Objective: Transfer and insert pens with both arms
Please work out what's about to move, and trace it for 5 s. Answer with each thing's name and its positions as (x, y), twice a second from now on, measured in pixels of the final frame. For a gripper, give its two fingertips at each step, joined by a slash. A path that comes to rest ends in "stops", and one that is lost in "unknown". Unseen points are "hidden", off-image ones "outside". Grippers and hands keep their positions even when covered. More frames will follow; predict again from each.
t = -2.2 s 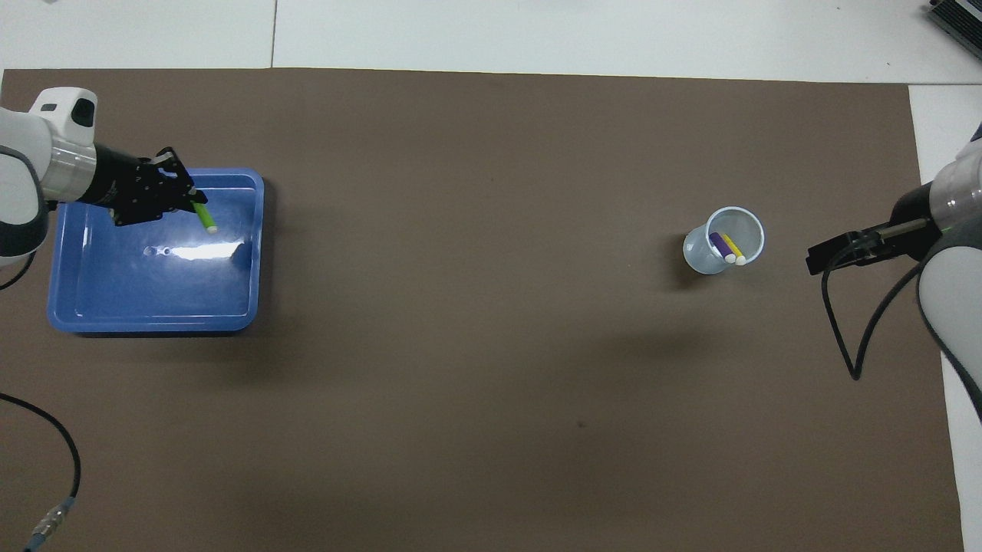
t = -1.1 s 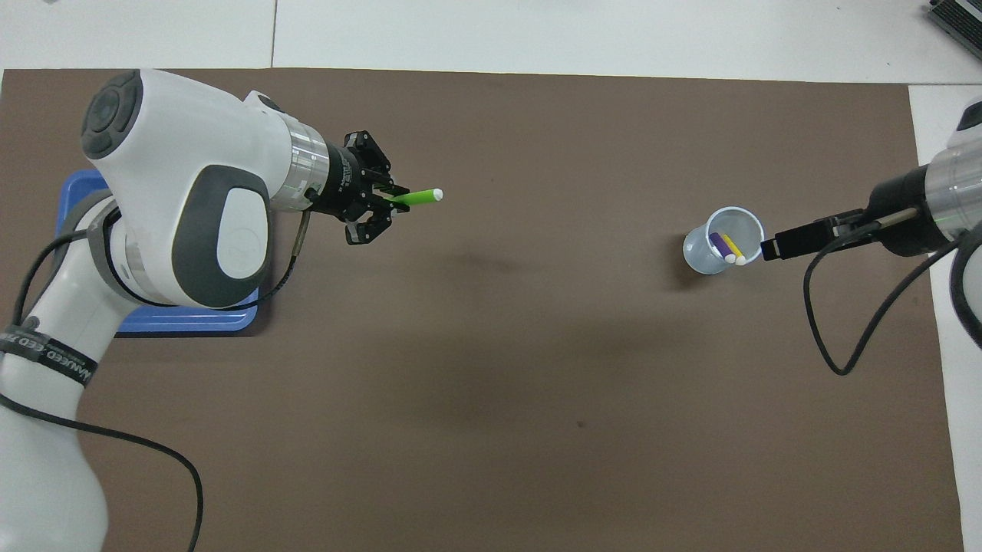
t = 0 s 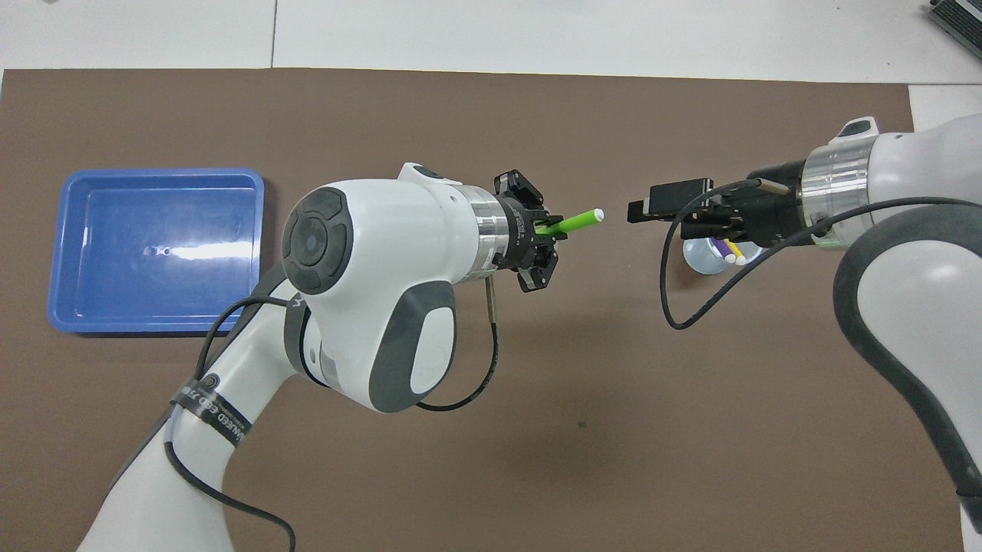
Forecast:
green pen: (569, 224) (596, 222) (609, 222) (612, 224) (611, 221) (611, 221) (611, 219) (622, 216) (679, 212) (745, 208) (745, 216)
robot's left gripper: (558, 219)/(562, 232) (598, 216)/(602, 229) (599, 213)/(604, 226) (601, 218)/(606, 230) (601, 213)/(606, 226) (601, 212)/(607, 225) (602, 210)/(607, 224) (570, 200)/(584, 238) (470, 164)/(481, 200) (385, 125)/(407, 185) (332, 137)/(337, 208)
robot's right gripper: (679, 230)/(631, 214) (654, 224)/(605, 209) (643, 221)/(611, 210) (640, 217)/(614, 209) (636, 212)/(615, 205) (627, 209)/(618, 205) (628, 208)/(618, 204) (641, 199)/(631, 196) (704, 193)/(692, 192) (782, 192)/(770, 193) (763, 196)/(752, 198)

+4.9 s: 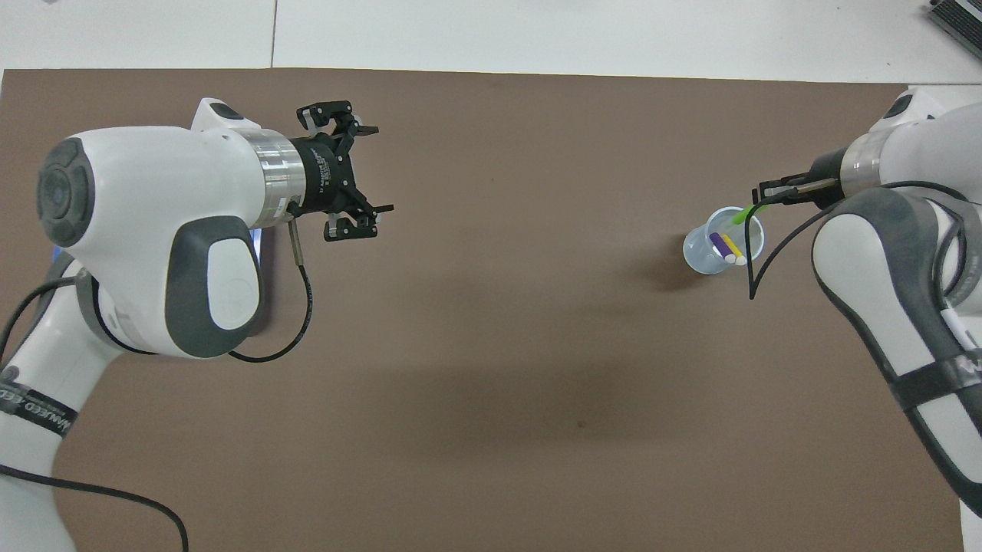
green pen: (747, 213) (737, 223) (744, 237) stops
robot's left gripper: (357, 134)/(368, 205) (296, 160)/(283, 228) (257, 194)/(220, 251) (225, 227)/(168, 266) (188, 256)/(121, 282) (176, 288)/(105, 312) (180, 284)/(110, 306) (178, 274)/(108, 297) (178, 277)/(107, 292) (169, 275)/(97, 286) (162, 282)/(87, 292)
robot's right gripper: (766, 195)/(755, 196) (769, 197)/(744, 200) (842, 201)/(777, 213) (891, 230)/(819, 245) (886, 231)/(815, 246) (886, 234)/(815, 248) (899, 236)/(827, 248) stops

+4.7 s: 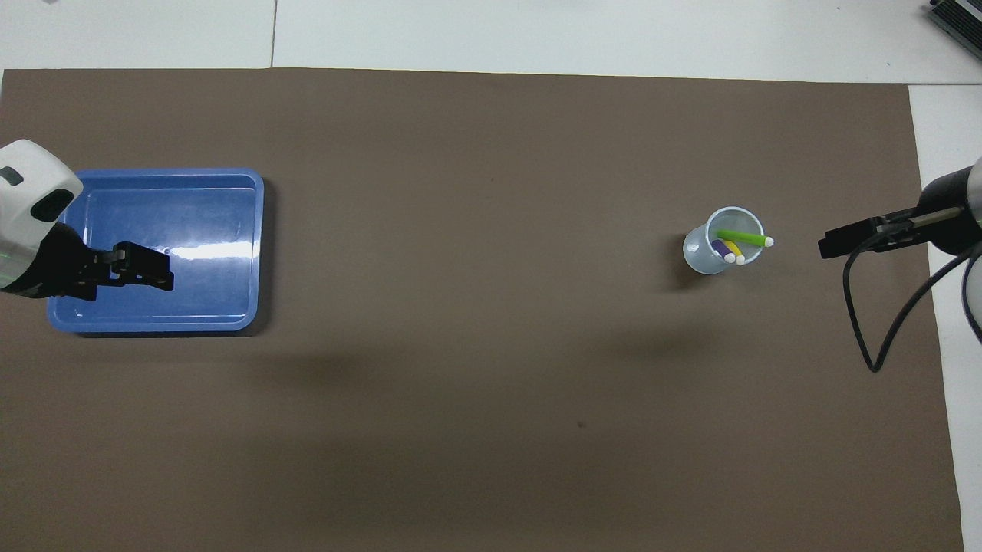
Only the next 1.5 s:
robot's left gripper: (167, 279)/(94, 289) (156, 276)/(80, 285) (154, 259)/(77, 265) (161, 248)/(83, 253)

